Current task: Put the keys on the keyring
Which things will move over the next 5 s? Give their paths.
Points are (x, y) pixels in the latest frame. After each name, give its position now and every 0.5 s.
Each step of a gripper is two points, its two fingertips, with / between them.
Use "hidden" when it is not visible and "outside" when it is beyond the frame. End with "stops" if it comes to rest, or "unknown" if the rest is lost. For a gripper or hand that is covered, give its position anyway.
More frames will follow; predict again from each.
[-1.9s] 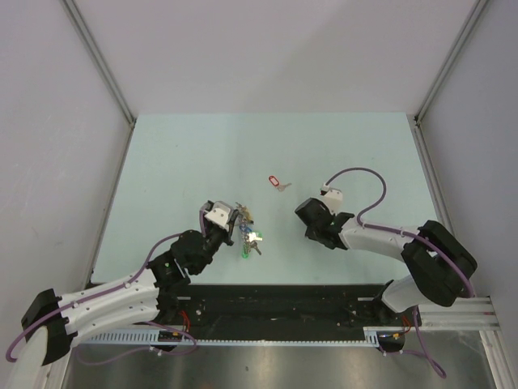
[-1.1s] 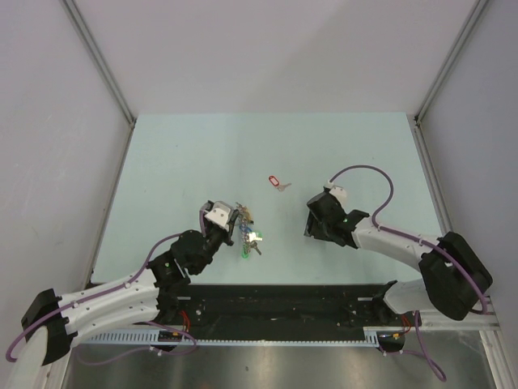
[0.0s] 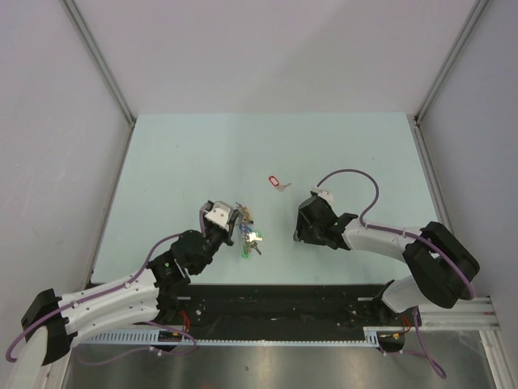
robot's right gripper: (295, 236)/(308, 238) (291, 227)/(307, 227) (298, 215)/(313, 214) (301, 220)/(316, 221) (306, 236)/(321, 237) (309, 227)/(317, 225) (313, 230)/(318, 226) (311, 229)/(313, 227) stops

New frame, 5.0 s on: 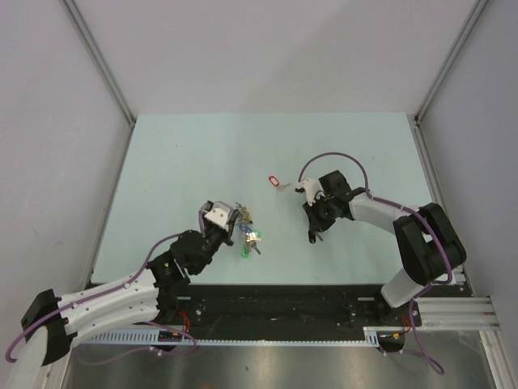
keyring with bunch of tagged keys: (248, 233) (248, 233) (254, 239) (258, 243) stops
key with black tag: (314, 237) (310, 233) (280, 228) (267, 228) hidden hidden hidden hidden hidden hidden hidden
robot's left gripper: (238, 210)/(238, 210) (240, 214)/(240, 214) (249, 221)/(249, 221) (253, 224)/(253, 224) stops
robot's right gripper: (311, 229)/(311, 228) (306, 226)/(306, 226) (285, 226)/(285, 226) (270, 221)/(270, 221) (266, 224)/(266, 224) (265, 226)/(265, 226) stops

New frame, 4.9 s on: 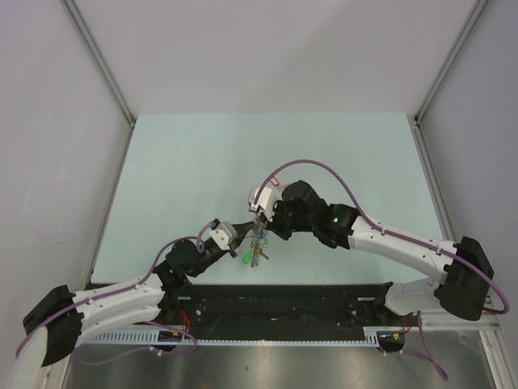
key with black tag: hidden hidden hidden (267, 220) (284, 222) (306, 237) (309, 229) (312, 221) stops
robot's right gripper: (263, 226)/(263, 226) (262, 226)/(262, 226) (257, 225)/(257, 225) (265, 217)/(265, 217) (280, 218)/(280, 218) (311, 234)/(311, 234) (316, 229)/(316, 229) (306, 219)/(311, 215) (272, 218)/(276, 210) (257, 224)/(258, 217) (256, 227)/(256, 222)

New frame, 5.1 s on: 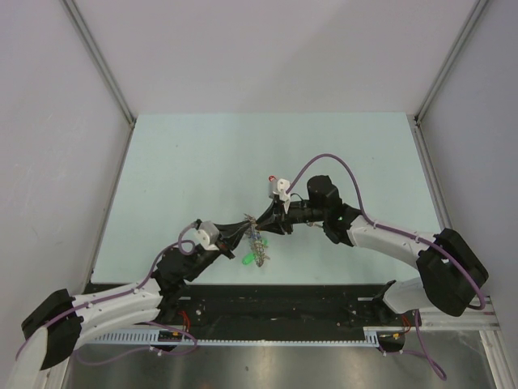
keyring with bunch of tagged keys: (257, 242) (257, 242) (258, 243) (268, 233) (275, 243) (273, 251) stops
robot's left gripper: (250, 221)/(250, 221) (251, 222)/(251, 222) (252, 223)/(252, 223) (249, 216)/(255, 224) (261, 225)/(267, 236) (265, 229)/(270, 240) (268, 233)/(271, 240) (263, 228)/(265, 235) (267, 234)/(269, 239) stops
robot's right gripper: (255, 227)/(255, 222) (255, 226)/(255, 221) (256, 224)/(256, 224) (270, 217)/(270, 217) (279, 225)/(279, 225) (273, 232)/(273, 232) (272, 234)/(272, 234) stops

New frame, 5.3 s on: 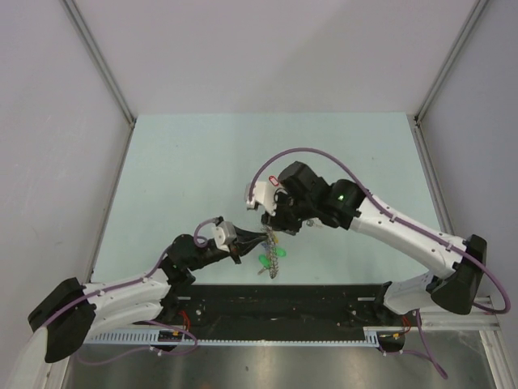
keyring with bunch of tagged keys: (271, 253) (265, 249) (260, 247) stops
key with black tag: (312, 221) (312, 221) (312, 221) (312, 221) (311, 221) (308, 222) (304, 226) stops
robot's left gripper: (267, 235)/(267, 235) (260, 229)/(260, 229) stops
robot's right gripper: (274, 228)/(275, 217) (289, 211)/(297, 200) (308, 207)/(320, 200) (311, 216)/(315, 214) (307, 221)/(311, 220) (309, 222)/(309, 222) (305, 232)/(305, 232) (303, 223)/(309, 220) (308, 233)/(312, 232) (304, 232)/(308, 231) (304, 232)/(308, 231)

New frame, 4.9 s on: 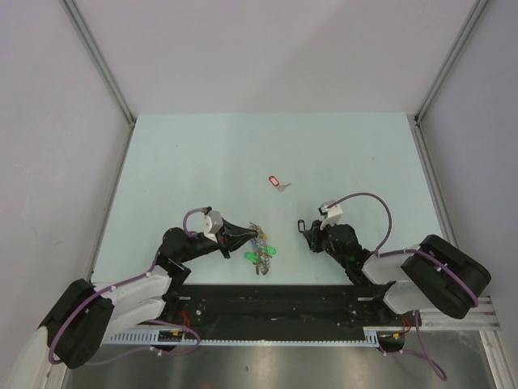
key with black tag: (304, 229) (304, 229) (304, 229) (304, 228) (304, 228) (304, 227) (303, 226) (297, 228) (287, 231) (280, 235) (279, 243)
robot's left gripper: (257, 231)/(257, 231) (257, 232)/(257, 232) (257, 232)/(257, 232) (257, 232)/(257, 232) (257, 232)/(257, 232) (257, 232)/(257, 232) (257, 232)/(257, 232) (257, 232)/(257, 232) (260, 237)/(260, 237) (264, 241)/(264, 241) (265, 243)/(265, 243)
robot's right gripper: (304, 231)/(307, 230) (303, 232)/(306, 231) (303, 230)/(306, 230) (303, 231)/(306, 230) (304, 229)/(307, 228) (301, 231)/(305, 230) (299, 229)/(303, 228) (301, 230)/(301, 230) (294, 222)/(294, 222) (280, 237)/(280, 237) (279, 242)/(279, 242)

